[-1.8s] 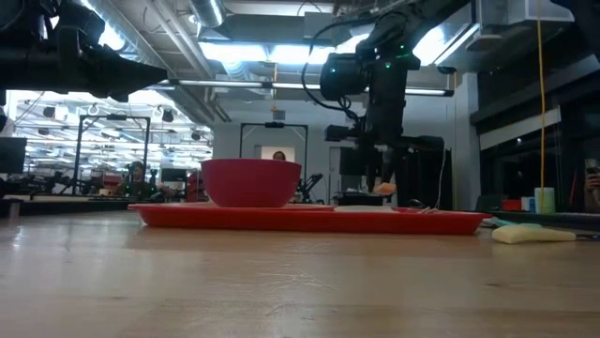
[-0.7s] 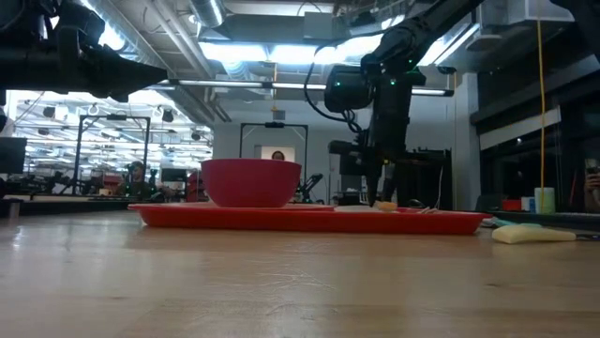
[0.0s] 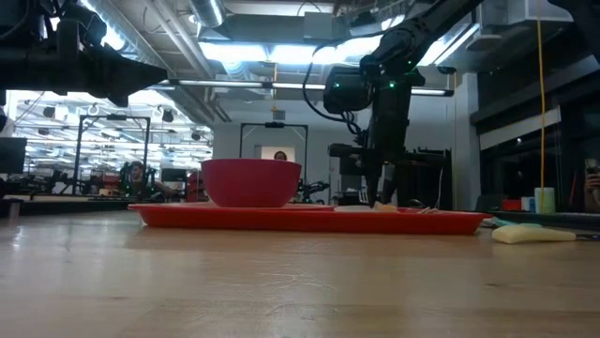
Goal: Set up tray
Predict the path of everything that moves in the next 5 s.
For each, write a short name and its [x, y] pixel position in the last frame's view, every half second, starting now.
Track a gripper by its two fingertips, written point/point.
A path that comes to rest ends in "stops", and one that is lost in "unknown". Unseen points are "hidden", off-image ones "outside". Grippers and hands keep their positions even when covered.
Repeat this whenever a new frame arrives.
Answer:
robot's right gripper: [369, 206]/[375, 207] [370, 216]/[377, 216] [369, 216]/[379, 217] [368, 216]/[378, 217] [361, 215]/[383, 218] [355, 190]/[378, 191] [374, 152]/[397, 150] [431, 155]/[459, 155] [466, 191]/[497, 192] [481, 209]/[514, 209] [488, 228]/[522, 230]

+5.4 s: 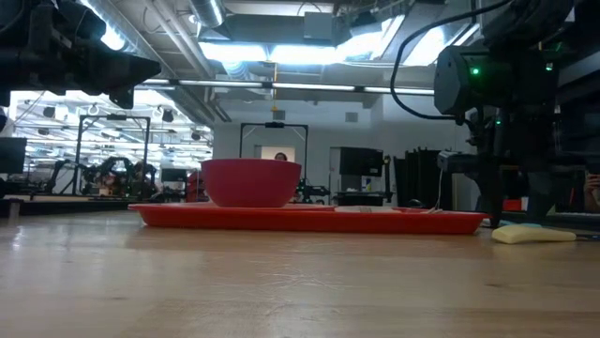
teal-handled spoon: [510, 224] [516, 225] [520, 225] [522, 223] [515, 207] [495, 174] [452, 153] [431, 140] [421, 135] [407, 128] [380, 118]
robot's right gripper: [486, 227]/[519, 229] [492, 228]/[523, 229] [499, 228]/[517, 229] [505, 237]/[521, 237] [500, 213]/[511, 214] [480, 180]/[489, 181] [441, 155]/[448, 156] [420, 143]/[425, 145] [414, 141]/[420, 144] [395, 127]/[400, 130] [373, 123]/[381, 125]

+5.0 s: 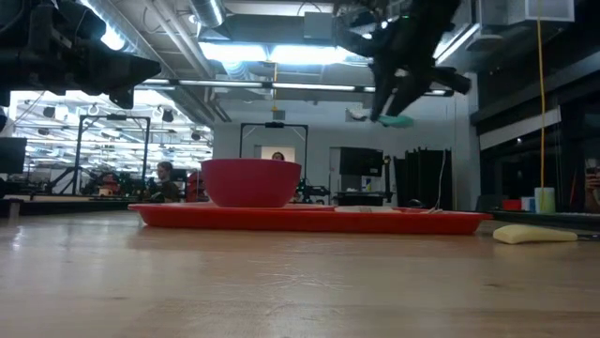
teal-handled spoon: [380, 118] [364, 142] [359, 173] [361, 196] [361, 206] [359, 208] stops
robot's right gripper: [373, 123]/[381, 125] [356, 148]/[364, 149] [346, 175]/[353, 176] [349, 190]/[356, 191] [354, 214]/[362, 216] [352, 215]/[367, 217] [348, 211]/[365, 214] [362, 193]/[379, 193] [359, 146]/[375, 146] [413, 128]/[435, 128] [483, 121]/[518, 122]

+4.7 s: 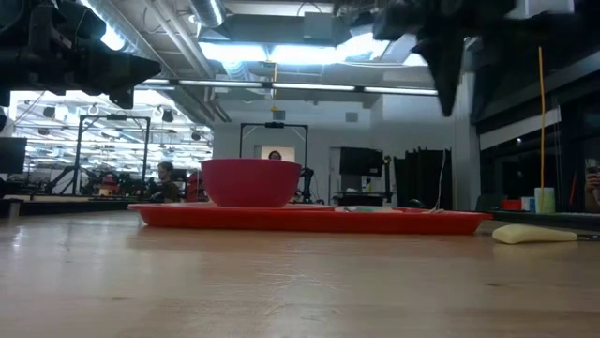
cream-handled knife: [551, 235] [551, 235] [557, 236] [563, 238] [579, 238] [578, 237] [577, 237] [577, 237] [577, 237] [574, 237] [571, 234]
robot's right gripper: [438, 122]/[464, 123] [522, 143]/[563, 143] [492, 203]/[526, 205] [504, 231]/[541, 232] [548, 232]/[590, 230] [561, 229]/outside [579, 260]/outside [573, 256]/outside [566, 258]/outside [567, 258]/[585, 257] [575, 250]/[590, 248]

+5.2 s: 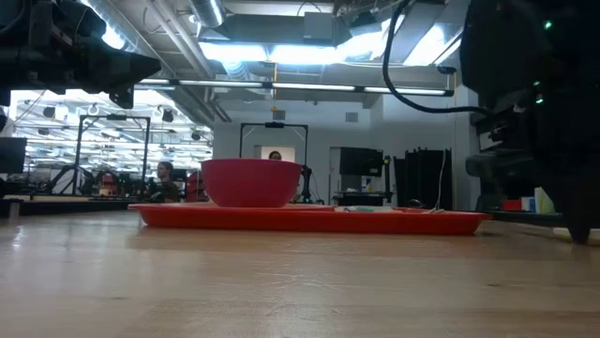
cream-handled knife: [569, 233] [562, 188] [520, 173] [469, 164] [418, 156] [410, 161] [405, 175] [405, 197] [404, 206] stops
robot's left gripper: [159, 66]/[159, 65] [159, 63]/[159, 62] [158, 48]/[158, 48] stops
robot's right gripper: [573, 243]/[587, 241] [569, 211]/[583, 210] [526, 162]/[536, 162] [472, 163]/[482, 164] [410, 157]/[417, 160] [398, 144]/[405, 145] [394, 175]/[401, 175] [396, 202]/[403, 201] [394, 207]/[401, 206] [389, 208]/[400, 207] [388, 208]/[399, 207]

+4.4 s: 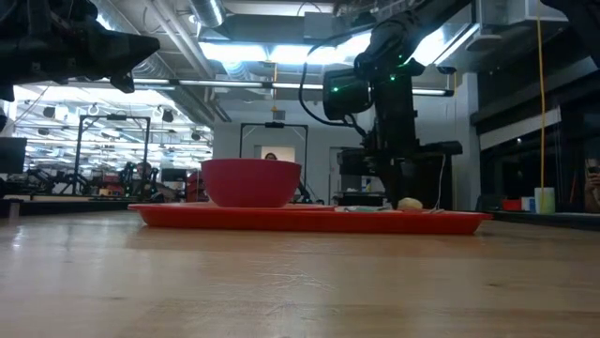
robot's left gripper: [158, 45]/[158, 44] [158, 45]/[158, 44] [158, 45]/[158, 44] [158, 45]/[158, 44] [158, 45]/[158, 44] [158, 45]/[158, 44] [158, 45]/[158, 44] [158, 45]/[158, 44] [158, 44]/[158, 44] [162, 61]/[162, 60] [164, 81]/[163, 81]
robot's right gripper: [391, 208]/[401, 207] [388, 208]/[399, 207] [389, 208]/[399, 207] [394, 207]/[404, 206] [394, 207]/[404, 206] [392, 207]/[406, 205] [391, 198]/[406, 197] [403, 130]/[407, 130] [379, 150]/[379, 150] [354, 137]/[354, 137] [341, 129]/[341, 130]

